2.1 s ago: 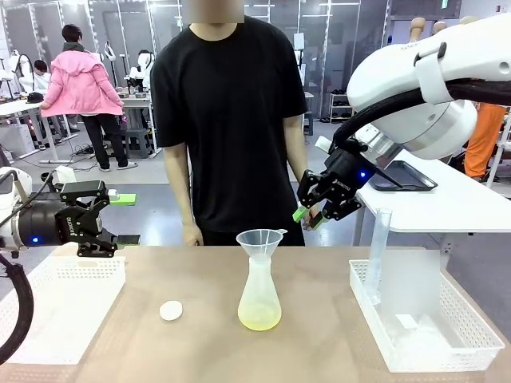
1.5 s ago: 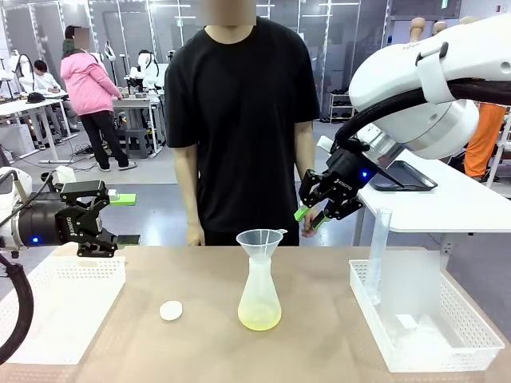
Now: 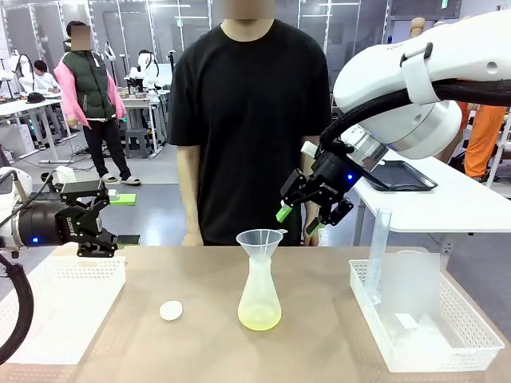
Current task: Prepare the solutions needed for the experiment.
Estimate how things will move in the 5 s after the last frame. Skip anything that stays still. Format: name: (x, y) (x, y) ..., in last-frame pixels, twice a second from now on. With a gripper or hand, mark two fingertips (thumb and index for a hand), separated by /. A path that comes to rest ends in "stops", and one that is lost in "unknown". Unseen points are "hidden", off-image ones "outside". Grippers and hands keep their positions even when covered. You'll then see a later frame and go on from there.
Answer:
translucent plastic funnel: (260, 247) (260, 247) (260, 247) (260, 247) (260, 247) (260, 247) (260, 247) (260, 246) (258, 246) (256, 238) (253, 228)
robot's right gripper: (306, 234)/(279, 220) (319, 241)/(286, 229) (310, 241)/(278, 229) (305, 244)/(273, 231) (296, 245)/(264, 232) (298, 250)/(266, 239) (290, 252)/(271, 245) (280, 252)/(278, 251) (275, 247)/(274, 247) (274, 243)/(273, 243) (269, 229)/(267, 229)

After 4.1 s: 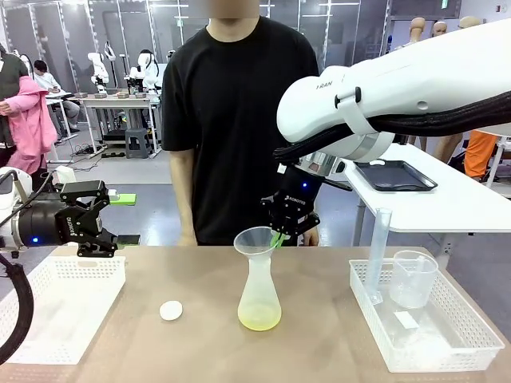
translucent plastic funnel: (258, 246) (255, 236) (252, 226) (255, 212) (283, 201) (354, 203) (408, 206) (416, 215) (452, 251) (444, 283) (427, 297)
conical flask with yellow liquid: (259, 297) (259, 297) (259, 297) (259, 297) (259, 297) (259, 297) (259, 291) (254, 278) (240, 280) (239, 282) (240, 275)
white screw cap: (171, 310) (171, 310) (171, 310) (171, 310) (171, 310) (171, 310) (171, 310) (171, 310) (171, 310) (174, 307) (217, 258)
hand on the left: (196, 250)/(191, 255) (197, 250)/(191, 255) (197, 250)/(191, 255) (198, 249)/(193, 255) (214, 242)/(206, 252) (245, 240)/(238, 260) (261, 246)/(259, 271) (253, 234)/(255, 255) (241, 240)/(240, 260) (197, 286)/(194, 301) (219, 251)/(219, 263)
hand on the right: (305, 243)/(310, 248) (305, 243)/(310, 248) (306, 243)/(310, 248) (306, 243)/(311, 248) (307, 243)/(312, 248) (308, 239)/(311, 245) (308, 235)/(308, 240) (308, 237)/(309, 243) (306, 235)/(310, 242) (275, 234)/(283, 246) (254, 236)/(252, 257)
robot's right gripper: (275, 247)/(274, 247) (273, 241)/(271, 240) (269, 227)/(267, 226) (273, 214)/(272, 214) (296, 199)/(295, 199) (386, 207)/(384, 206) (443, 199)/(441, 199) (433, 210)/(431, 209) (480, 249)/(478, 248) (462, 279)/(460, 278) (442, 287)/(440, 286)

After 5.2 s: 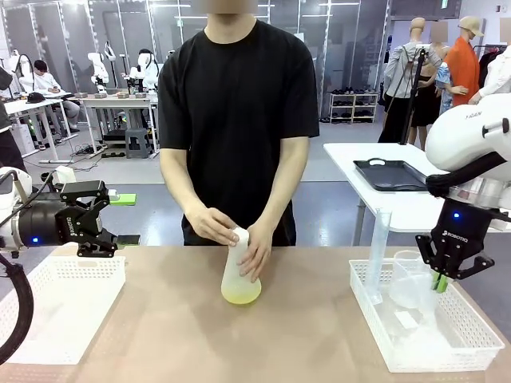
translucent plastic funnel: (420, 302) (422, 316) (424, 323) stops
conical flask with yellow liquid: (241, 271) (245, 250) (247, 239) (244, 235) (244, 235) (239, 252) (230, 281) (228, 291) stops
white screw cap: (238, 235) (240, 215) (240, 204) (239, 203) (238, 202) (234, 216) (228, 242) (227, 254) (226, 259) stops
hand on the left: (236, 227)/(237, 239) (236, 209)/(233, 219) (239, 201)/(238, 209) (243, 188)/(238, 198) (240, 192)/(236, 205) (236, 208)/(231, 225) (226, 232)/(219, 247) (207, 236)/(207, 245) (205, 235)/(207, 242) (234, 227)/(238, 234) (287, 234)/(294, 242)
hand on the right: (248, 237)/(240, 263) (249, 217)/(241, 238) (250, 207)/(241, 227) (248, 204)/(240, 223) (248, 203)/(240, 222) (264, 209)/(260, 223) (288, 220)/(289, 225) (288, 223)/(288, 229) (288, 222)/(289, 229) (291, 215)/(291, 221) (317, 213)/(318, 218)
robot's right gripper: (441, 293)/(432, 289) (441, 292)/(424, 283) (441, 292)/(425, 283) (441, 292)/(425, 283) (440, 290)/(424, 281) (406, 241)/(392, 226) (375, 236)/(359, 199) (352, 237)/(343, 198) (348, 243)/(342, 206) (343, 246)/(335, 209) (345, 245)/(337, 208)

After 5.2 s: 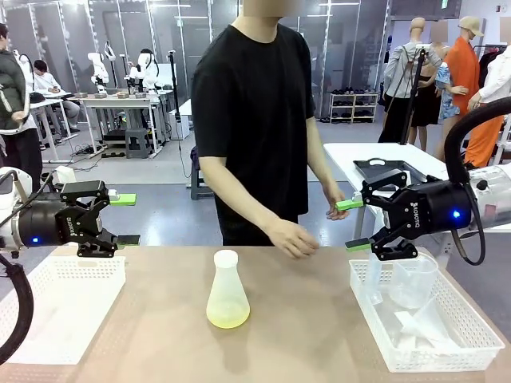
translucent plastic funnel: (424, 324) (422, 321) (420, 318) (397, 241) (377, 177) (396, 169) (403, 166) (400, 168) stops
white perforated plastic basket: (423, 318) (422, 314) (421, 310) (398, 238) (374, 177) (394, 169) (401, 166) (398, 168) stops
clear graduated cylinder: (378, 256) (376, 255) (375, 253) (364, 197) (350, 152) (367, 144) (376, 143) stops
clear plastic beaker: (413, 279) (412, 277) (412, 275) (392, 215) (371, 167) (384, 158) (391, 156) stops
hand on the left: (310, 239)/(318, 247) (365, 282)/(376, 296) (421, 326)/(435, 346) (389, 247)/(398, 259) (365, 182)/(372, 191) (384, 169)/(390, 177) (393, 164)/(396, 171) (375, 176)/(377, 185) (363, 185)/(364, 195) (364, 186)/(365, 195) (365, 191)/(368, 199)
hand on the right: (330, 212)/(331, 218) (343, 227)/(347, 235) (357, 243)/(364, 251) (355, 201)/(368, 208) (343, 160)/(357, 164) (361, 149)/(369, 154) (370, 146)/(376, 151) (358, 156)/(365, 156) (349, 162)/(357, 159) stops
robot's left gripper: (137, 202)/(140, 238) (151, 203)/(154, 225) (167, 206)/(169, 215) (167, 205)/(169, 215) (178, 227)/(180, 221) (185, 249)/(189, 231) (185, 248)/(188, 230) (196, 264)/(200, 244) (207, 278)/(212, 259) (214, 281)/(219, 262) (225, 283)/(231, 264)

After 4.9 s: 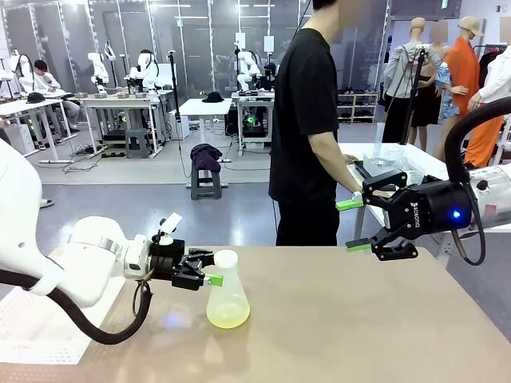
conical flask with yellow liquid: (228, 294) (228, 294) (228, 294) (227, 295) (226, 295) (217, 286) (197, 266) (177, 246) (138, 243) (96, 245) (53, 246)
white screw cap: (226, 259) (226, 259) (226, 259) (225, 258) (223, 257) (215, 248) (197, 226) (178, 204) (137, 201) (90, 203) (44, 205)
hand on the left: (365, 191)/(367, 199) (366, 191)/(369, 199) (367, 193)/(368, 201) (366, 195)/(365, 204) (364, 199)/(360, 207) stops
robot's left gripper: (223, 282)/(229, 263) (233, 287)/(241, 267) (238, 286)/(245, 269) (244, 282)/(247, 274) (245, 276)/(246, 273) (245, 274)/(246, 273) (240, 272)/(242, 266) (213, 229)/(215, 224) (130, 206)/(132, 202) (66, 214)/(68, 210) (64, 218)/(66, 213)

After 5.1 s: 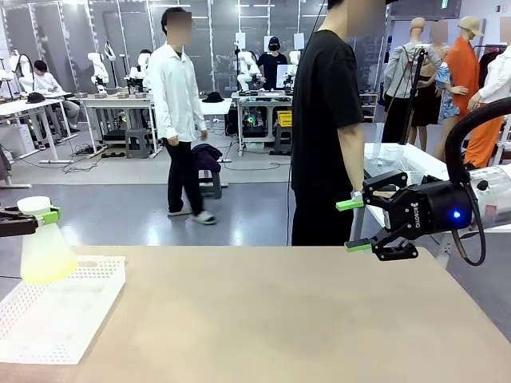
conical flask with yellow liquid: (45, 247) (52, 258) (60, 270) (67, 278) (74, 286) (77, 286) stops
white screw cap: (34, 205) (42, 219) (50, 232) (58, 241) (67, 250) stops
robot's left gripper: (64, 218)/(66, 213) (69, 230)/(71, 225) (76, 245)/(78, 239) (82, 256)/(85, 250) (91, 263)/(94, 258) (93, 263)/(95, 257) (88, 272)/(95, 257) (78, 280)/(90, 259) (66, 281)/(79, 259) stops

